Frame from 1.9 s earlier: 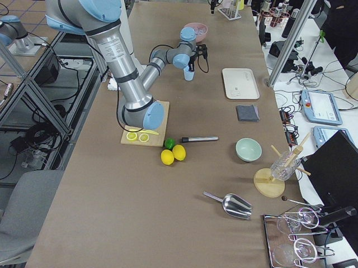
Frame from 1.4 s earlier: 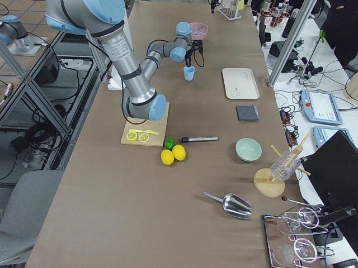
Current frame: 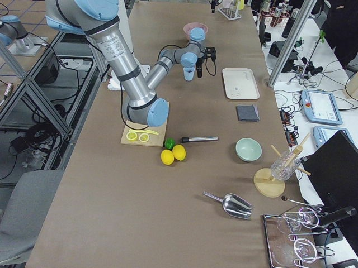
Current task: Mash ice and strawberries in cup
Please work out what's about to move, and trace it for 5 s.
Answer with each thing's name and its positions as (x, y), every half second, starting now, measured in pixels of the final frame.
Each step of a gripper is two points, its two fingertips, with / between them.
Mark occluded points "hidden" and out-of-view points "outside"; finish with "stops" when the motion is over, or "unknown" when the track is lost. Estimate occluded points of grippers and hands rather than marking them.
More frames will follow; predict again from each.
steel muddler with black tip: (200, 139) (200, 139) (200, 139) (200, 139) (200, 139) (200, 139) (200, 137) (200, 123) (199, 96) (199, 69) (197, 62)
robot's right gripper: (199, 68)/(200, 79) (212, 95)/(215, 107) (215, 120)/(217, 132) (215, 132)/(217, 142) (212, 133)/(214, 142) (210, 136)/(211, 143) (209, 138)/(210, 141) (214, 123)/(215, 127) (215, 87)/(216, 91) (206, 61)/(209, 64) (202, 44)/(204, 47)

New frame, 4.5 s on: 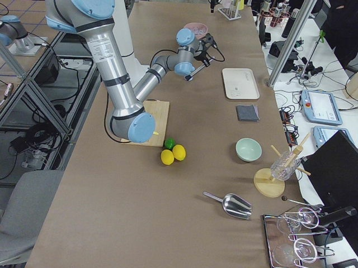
steel muddler with black tip: (199, 69) (197, 62) (195, 54) (194, 50) (196, 53) (196, 56) (196, 59) (197, 58) (197, 53) (197, 54) (197, 59)
robot's right gripper: (206, 61)/(209, 64) (202, 45)/(204, 47) (200, 38)/(203, 41) (201, 40)/(204, 43) (201, 44)/(203, 46) (199, 47)/(202, 50) (199, 51)/(202, 54) (199, 51)/(202, 53) (201, 41)/(204, 44) (200, 46)/(203, 49) (200, 51)/(203, 54)

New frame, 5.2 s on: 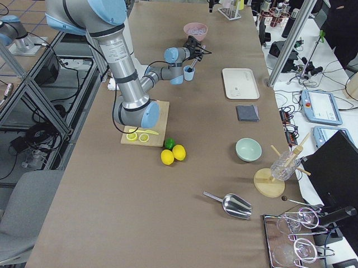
steel muddler with black tip: (197, 60) (204, 69) (211, 78) (214, 92) (207, 120) (204, 133) (202, 136) (200, 140) (200, 140) (200, 140) hidden
robot's left gripper: (208, 13)/(206, 19) (208, 13)/(207, 18) (209, 12)/(207, 18) (209, 12)/(208, 17) (209, 12)/(208, 18) (209, 12)/(208, 17) (209, 12)/(209, 17) (210, 12)/(209, 18) (210, 12)/(209, 18) (211, 12)/(210, 17) (212, 6)/(211, 12)
robot's right gripper: (200, 52)/(203, 54) (204, 41)/(207, 44) (217, 44)/(220, 47) (225, 87)/(227, 91) (217, 127)/(217, 131) (212, 132)/(212, 136) (209, 139)/(210, 142) (209, 140)/(209, 144) (209, 141)/(209, 146) (213, 133)/(214, 146) (221, 136)/(223, 152)

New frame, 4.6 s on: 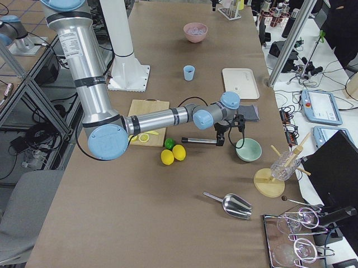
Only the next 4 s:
robot's left gripper: (211, 12)/(210, 17) (213, 3)/(212, 9) outside/(208, 2) outside/(203, 4) outside/(202, 2) outside/(201, 2) outside/(198, 3) stops
robot's right gripper: (216, 132)/(217, 145) (221, 142)/(223, 158) (210, 167)/(212, 186) (202, 173)/(203, 193) (204, 172)/(209, 193) (202, 171)/(207, 191) (201, 170)/(206, 190) (200, 169)/(205, 189) (195, 174)/(200, 193)

